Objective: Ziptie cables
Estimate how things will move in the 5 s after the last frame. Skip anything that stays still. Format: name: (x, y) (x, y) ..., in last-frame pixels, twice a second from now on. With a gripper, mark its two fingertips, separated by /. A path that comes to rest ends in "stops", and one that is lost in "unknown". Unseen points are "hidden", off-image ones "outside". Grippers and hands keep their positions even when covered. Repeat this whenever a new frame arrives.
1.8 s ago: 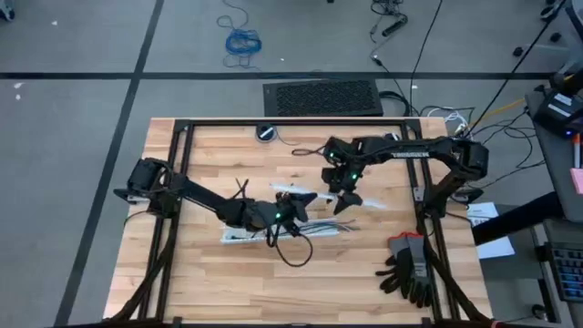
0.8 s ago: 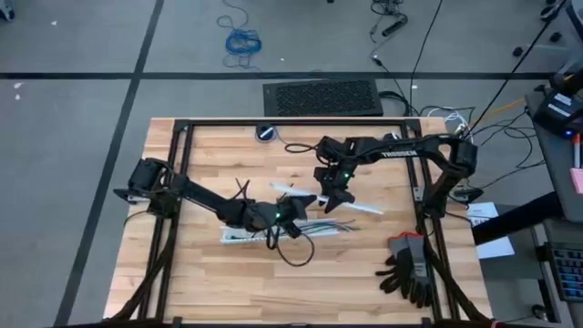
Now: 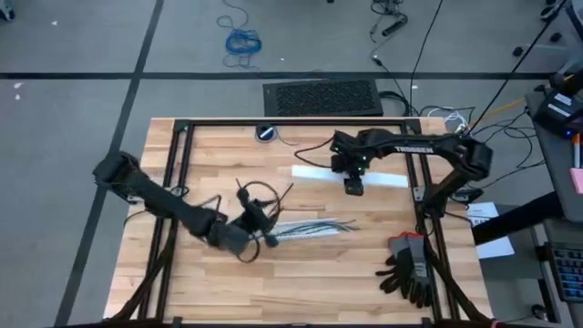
white duct cover strip: (350, 177) (367, 181) (368, 187) (369, 190) (368, 189) (365, 187) (365, 186) (365, 185) stops
white slotted duct with cables and zip ties: (280, 231) (280, 231) (278, 228) (276, 220) (267, 204) (261, 195) stops
left gripper: (248, 208)/(277, 219) (261, 223)/(271, 237) (269, 220)/(274, 233) (271, 211)/(273, 225) (266, 197)/(266, 211) (265, 187)/(265, 203) (269, 183)/(271, 200) (276, 184)/(278, 199) (283, 184)/(285, 198) stops
right gripper: (347, 172)/(347, 184) (363, 176)/(363, 189) (366, 181)/(366, 194) (367, 184)/(367, 197) (367, 183)/(367, 196) (365, 181)/(365, 195) (363, 180)/(364, 193) (362, 179)/(363, 193) (362, 178)/(363, 192) (360, 177)/(361, 191) (357, 176)/(359, 190)

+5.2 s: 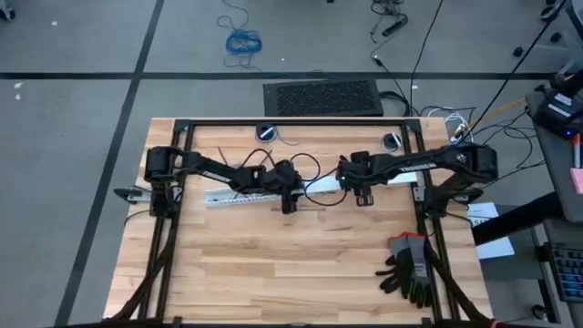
white duct cover strip: (361, 181) (358, 182) (358, 182) (357, 181) (357, 181) (355, 179) (355, 181) (353, 181) stops
right gripper: (356, 176)/(358, 190) (354, 177)/(356, 190) (353, 177)/(355, 190) (352, 176)/(354, 190) (351, 176)/(353, 189) (349, 174)/(352, 188) (348, 175)/(351, 189) (346, 176)/(349, 190) (343, 175)/(346, 190) (340, 174)/(343, 190) (337, 173)/(341, 191)

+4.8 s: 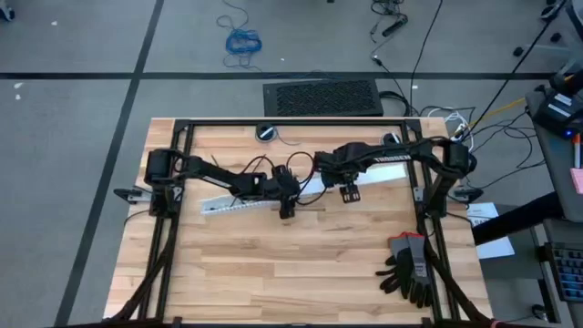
white duct cover strip: (350, 179) (347, 181) (346, 182) (346, 183) (346, 184) (347, 183) (341, 183) (344, 192) (344, 188) stops
right gripper: (338, 173)/(342, 190) (335, 174)/(339, 192) (330, 175)/(334, 193) (323, 176)/(326, 195) (316, 179)/(318, 197) (311, 182)/(314, 197) (308, 182)/(310, 196) stops

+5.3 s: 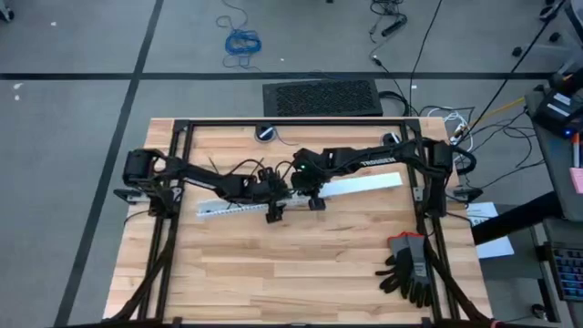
white duct cover strip: (345, 187) (346, 187) (345, 185) (341, 183) (339, 182) (339, 183) (337, 183) (334, 183) stops

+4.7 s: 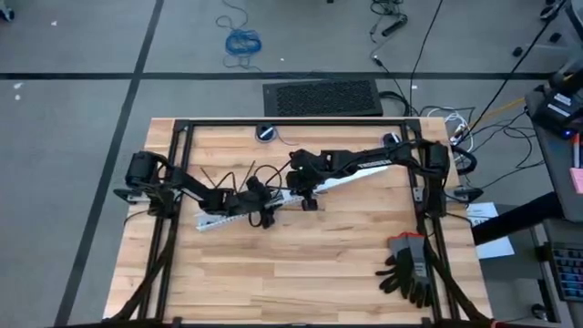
white slotted duct with cables and zip ties: (251, 208) (252, 208) (255, 205) (256, 204) (253, 205) (250, 206) (251, 206) (264, 205) stops

